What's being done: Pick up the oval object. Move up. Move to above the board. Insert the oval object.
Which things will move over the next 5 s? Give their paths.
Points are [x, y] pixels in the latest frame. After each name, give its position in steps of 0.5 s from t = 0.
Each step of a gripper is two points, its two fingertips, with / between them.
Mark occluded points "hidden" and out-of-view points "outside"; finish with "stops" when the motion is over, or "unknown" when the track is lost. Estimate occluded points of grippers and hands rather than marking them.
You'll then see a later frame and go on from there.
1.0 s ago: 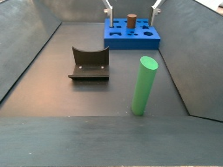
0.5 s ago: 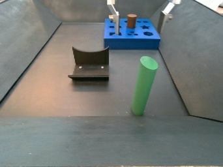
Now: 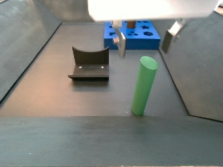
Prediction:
green oval peg: [144, 86] [144, 86] [144, 86] [146, 86] [148, 81] [152, 69] [168, 43] [176, 19] [163, 6] [146, 1] hidden
gripper: [125, 56]/[162, 53] [128, 79]/[162, 71] [137, 76]/[153, 72] [139, 76]/[155, 72] [139, 73]/[154, 69] [144, 56]/[161, 53] [163, 26]/[180, 24] outside outside outside outside

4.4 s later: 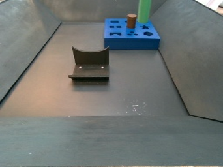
green oval peg: [146, 1] hidden hidden hidden [122, 0] [123, 0] [122, 5] [124, 6] [127, 6] [130, 6] [132, 8]

